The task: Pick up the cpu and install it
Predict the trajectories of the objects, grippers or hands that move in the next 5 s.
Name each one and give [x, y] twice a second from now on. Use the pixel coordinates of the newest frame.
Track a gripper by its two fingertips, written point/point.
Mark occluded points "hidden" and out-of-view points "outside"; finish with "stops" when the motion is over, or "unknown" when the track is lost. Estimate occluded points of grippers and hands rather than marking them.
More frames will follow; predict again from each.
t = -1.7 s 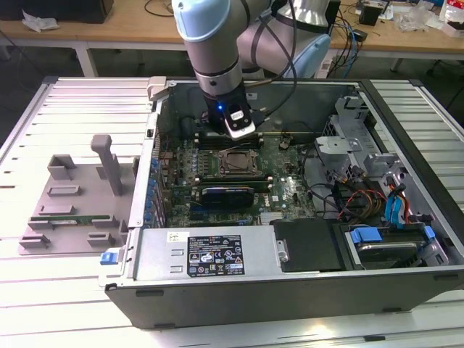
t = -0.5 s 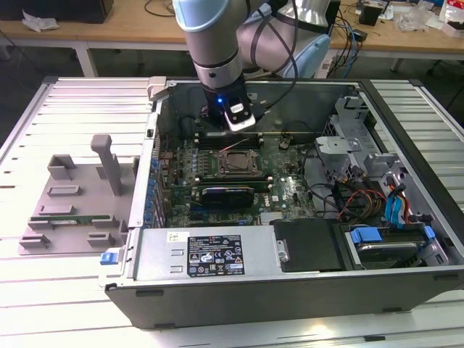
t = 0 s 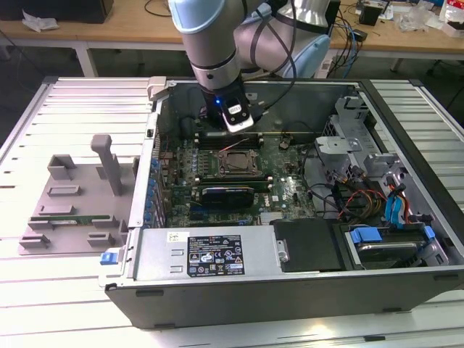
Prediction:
gripper: [238, 140]/[237, 140] [237, 142]/[237, 142] [238, 144]/[238, 144] [240, 145]/[240, 145] [240, 147]/[240, 147] stops

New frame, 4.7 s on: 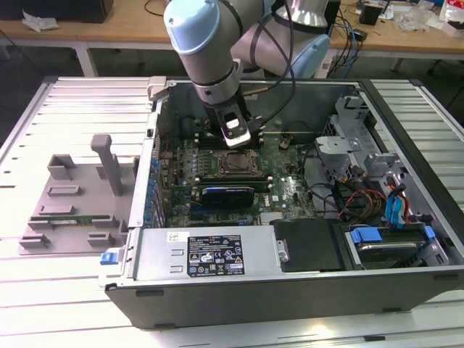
gripper: [242, 149]/[242, 149] [242, 147]/[242, 147] [243, 145]/[243, 145] [242, 150]/[242, 150] [232, 152]/[232, 152] [231, 152]/[231, 152] [231, 149]/[231, 149] [234, 149]/[234, 149] [239, 151]/[239, 151] [238, 156]/[238, 156] [239, 161]/[238, 161]

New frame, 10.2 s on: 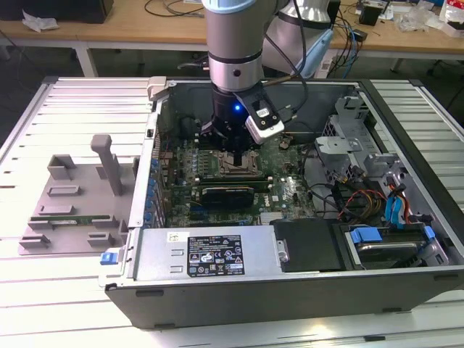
gripper: [238, 164]/[238, 164] [238, 164]/[238, 164] [238, 164]/[238, 164] [238, 164]/[238, 164] [237, 164]/[237, 164] [236, 165]/[236, 165] [234, 167]/[233, 167] [232, 167]/[232, 167] [232, 168]/[231, 168] stops

